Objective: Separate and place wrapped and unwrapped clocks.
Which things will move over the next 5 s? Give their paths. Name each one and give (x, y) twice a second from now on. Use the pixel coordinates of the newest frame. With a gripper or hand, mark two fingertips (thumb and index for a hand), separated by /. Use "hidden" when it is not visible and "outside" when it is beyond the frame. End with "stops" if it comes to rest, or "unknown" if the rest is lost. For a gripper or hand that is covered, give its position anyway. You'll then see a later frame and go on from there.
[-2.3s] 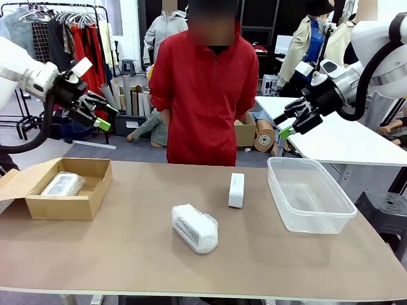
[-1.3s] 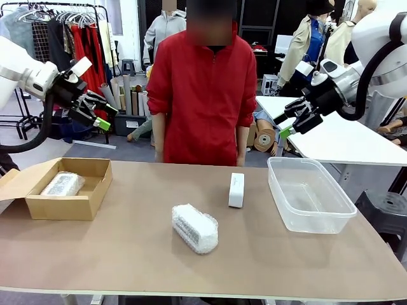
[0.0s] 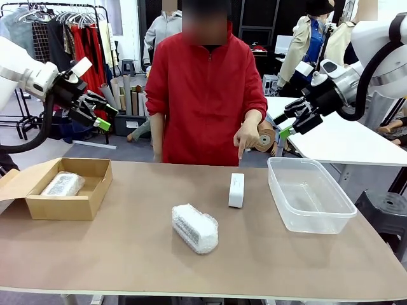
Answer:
hand on the left: (161, 169)/(158, 177) (163, 168)/(161, 176) (166, 168)/(163, 176) (169, 168)/(167, 175) (172, 168)/(170, 175) (175, 167)/(172, 175) (176, 167)/(174, 175) (179, 168)/(177, 175) stops
robot's right gripper: (276, 123)/(281, 135) (276, 123)/(281, 135) (276, 123)/(281, 135) (276, 123)/(281, 135) (274, 123)/(278, 135) (259, 118)/(257, 129) (258, 118)/(252, 130) (265, 126)/(255, 139) (265, 126)/(255, 139) (267, 128)/(254, 140) (273, 136)/(252, 149)

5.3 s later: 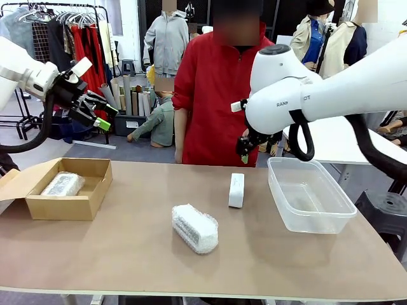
white rectangular clock: (237, 190) (237, 190) (237, 190) (237, 190) (237, 190) (237, 190) (237, 190) (237, 191) (235, 179) (233, 163) (239, 144)
robot's right gripper: (269, 152)/(246, 160) (267, 157)/(242, 162) (268, 158)/(243, 162) (260, 170)/(235, 167) (259, 181)/(235, 177) (256, 181)/(232, 176) (252, 188)/(229, 183) (246, 188)/(232, 185) (245, 182)/(232, 180) (239, 159)/(225, 159) (244, 139)/(232, 142)

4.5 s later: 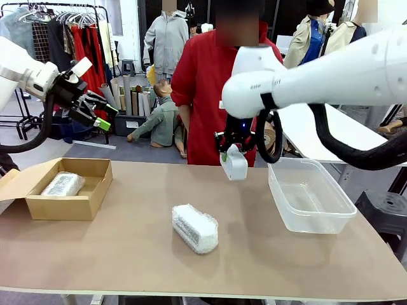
white rectangular clock: (233, 163) (239, 144) (235, 127) (234, 123) (234, 123) (233, 122) (234, 122) (240, 119) (278, 111) (311, 125) (322, 132)
robot's right gripper: (239, 159)/(225, 159) (244, 139)/(232, 142) (238, 121)/(226, 125) (235, 114)/(224, 117) (235, 117)/(224, 120) (235, 117)/(224, 120) (235, 117)/(224, 120) (244, 113)/(232, 116) (283, 106)/(271, 107) (317, 121)/(304, 122) (326, 128)/(313, 130)

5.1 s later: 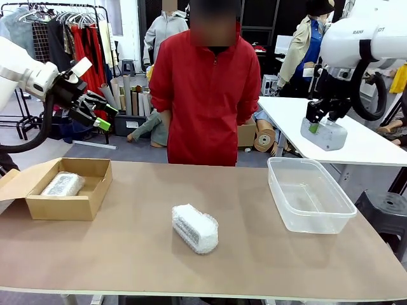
white rectangular clock: (324, 133) (323, 135) (325, 137) (329, 144) (327, 158) (325, 175) (319, 188) (312, 195) (310, 198) stops
robot's right gripper: (326, 129)/(313, 131) (325, 130)/(313, 132) (326, 131)/(313, 132) (334, 140)/(321, 141) (330, 152)/(317, 151) (329, 172)/(315, 171) (323, 183)/(310, 182) (315, 189)/(302, 189) (314, 193)/(301, 193) (314, 196)/(301, 196) (320, 193)/(297, 193)

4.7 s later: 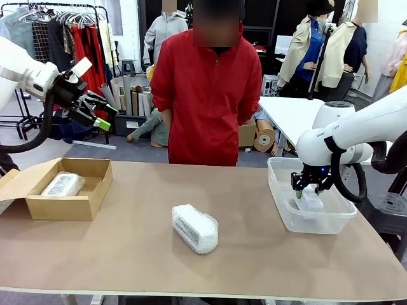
robot's right gripper: (316, 196)/(300, 196) (322, 190)/(297, 189) (327, 177)/(301, 177) (329, 167)/(303, 169) (328, 169)/(303, 170) (316, 172)/(293, 174) (290, 165)/(279, 164) (280, 130)/(283, 124) (271, 96)/(275, 100) (288, 105)/(291, 114) (287, 114)/(293, 120)

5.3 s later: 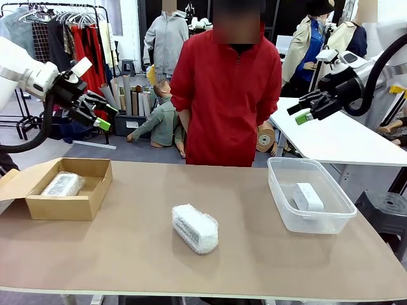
hand on the left: outside outside (182, 157)/(180, 161) (181, 145)/(176, 149) (191, 145)/(184, 152) (202, 161)/(196, 176) (199, 159)/(192, 174) (194, 158)/(187, 173) (193, 159)/(186, 174) (196, 159)/(189, 174) (198, 158)/(191, 173)
robot's left gripper: (109, 127)/(116, 114) (109, 127)/(116, 114) (109, 127)/(116, 114) (109, 127)/(116, 114) (109, 127)/(116, 114) (109, 127)/(116, 114) (109, 127)/(116, 114) (109, 130)/(117, 117) (127, 137)/(139, 123) (147, 158)/(165, 141) (163, 185)/(182, 167)

